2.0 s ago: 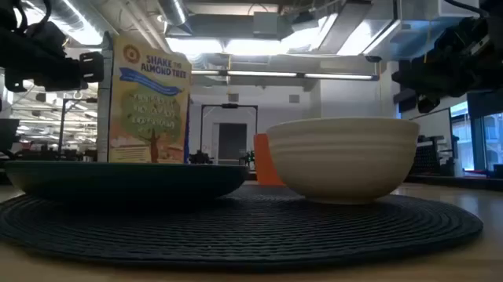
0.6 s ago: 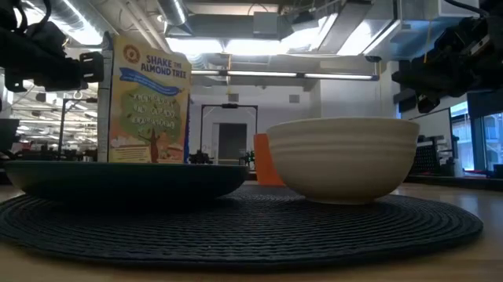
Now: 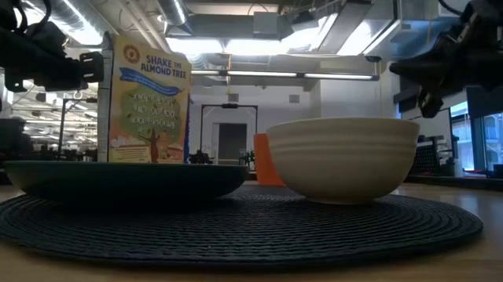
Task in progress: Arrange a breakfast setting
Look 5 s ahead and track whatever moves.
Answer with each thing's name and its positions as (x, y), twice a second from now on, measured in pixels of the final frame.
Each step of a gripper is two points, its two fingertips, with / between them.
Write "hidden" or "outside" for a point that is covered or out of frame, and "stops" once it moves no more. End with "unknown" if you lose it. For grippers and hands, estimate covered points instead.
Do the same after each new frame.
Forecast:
robot's left gripper: (88, 85)/(88, 85) (90, 85)/(90, 85) (99, 81)/(99, 81) (97, 71)/(97, 71) (74, 32)/(74, 32) (90, 19)/(90, 19) (102, 36)/(111, 34) (110, 19)/(122, 14) (100, 29)/(122, 25) (98, 61)/(119, 55) (101, 101)/(124, 96)
robot's right gripper: (388, 71)/(388, 71) (387, 82)/(387, 85) (387, 87)/(388, 92) (384, 87)/(385, 92) (385, 87)/(386, 92) (387, 57)/(386, 70) (400, 10)/(394, 41) (400, 12)/(395, 42) (397, 20)/(394, 49) (395, 28)/(394, 56) (395, 28)/(394, 56)

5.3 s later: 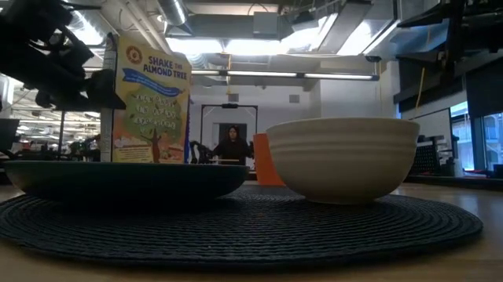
yellow cereal box: (146, 111) (145, 112) (154, 96) (175, 70) (209, 46) (226, 39) (230, 35) (235, 27) (238, 15) (241, 9) (232, 11)
robot's left gripper: (105, 111)/(126, 108) (114, 104)/(131, 104) (134, 99)/(135, 99) (160, 49)/(160, 49) (191, 19)/(191, 19) (204, 2)/(204, 2) outside outside (159, 7)/outside (188, 34)/(183, 13) (184, 31)/(181, 27)
robot's right gripper: (395, 28)/(394, 56) (395, 27)/(394, 55) (380, 24)/(378, 53) outside/(344, 5) outside outside outside outside outside outside outside

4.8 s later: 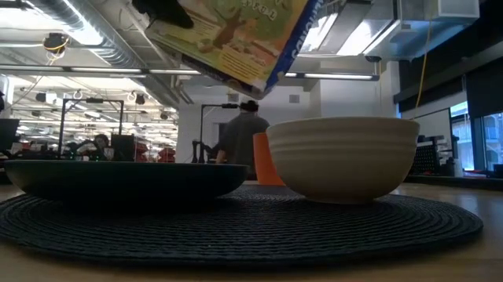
yellow cereal box: (244, 9) (214, 22) (205, 38) (223, 40) (236, 35) (236, 36) (238, 37) (248, 39) (253, 42) (254, 44) (255, 45)
robot's left gripper: (193, 35)/(191, 30) (144, 42)/(138, 39) (139, 31)/(131, 31) (159, 34)/(151, 36) (172, 20)/(165, 24) (178, 16)/(171, 22) (181, 6)/(174, 12) outside/(185, 6) outside/(188, 4) outside outside/(194, 7)

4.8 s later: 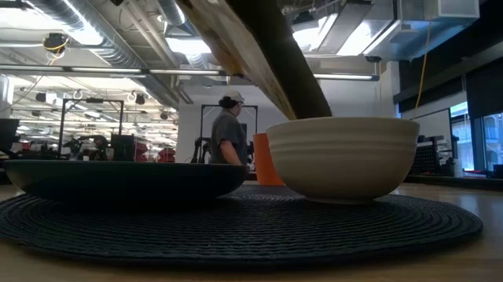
yellow cereal box: (254, 45) (258, 45) (250, 42) (240, 32) (214, 16) (169, 25) (128, 59) (146, 79) (176, 59) (179, 71) (174, 92)
robot's left gripper: outside/(193, 6) outside/(194, 7) (194, 5)/(186, 14) (178, 20)/(170, 27) (153, 9)/(147, 13) (131, 21)/(134, 21) (105, 113)/(112, 112) (121, 121)/(127, 121) (150, 92)/(154, 91) (144, 138)/(147, 137) (135, 146)/(139, 146)

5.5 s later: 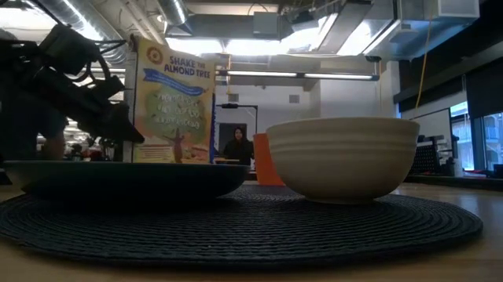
robot's left gripper: (134, 140)/(144, 141) (141, 114)/(151, 114) (152, 72)/(160, 71) (154, 34)/(160, 33) outside outside outside (221, 7)/outside (214, 3)/outside (208, 10)/outside (204, 18)/(201, 4)
robot's right gripper: outside outside (328, 21)/(338, 36) (335, 46)/(347, 57) (339, 67)/(355, 74) (322, 101)/(339, 108) (323, 121)/(338, 126) (305, 127)/(321, 131) (281, 122)/(297, 128) (287, 131)/(299, 134) (366, 47)/(367, 55)

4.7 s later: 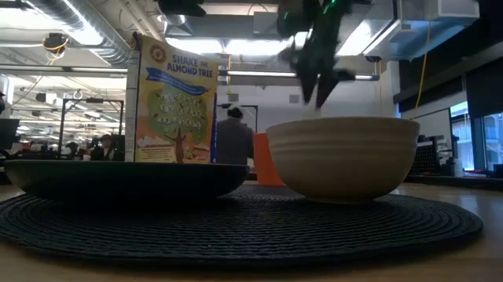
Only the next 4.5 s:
robot's left gripper: (206, 15)/(205, 3) (200, 22)/(198, 3) outside outside outside outside (222, 2)/outside outside outside outside
robot's right gripper: (306, 103)/(316, 106) outside/(402, 7) outside outside outside outside outside outside outside outside

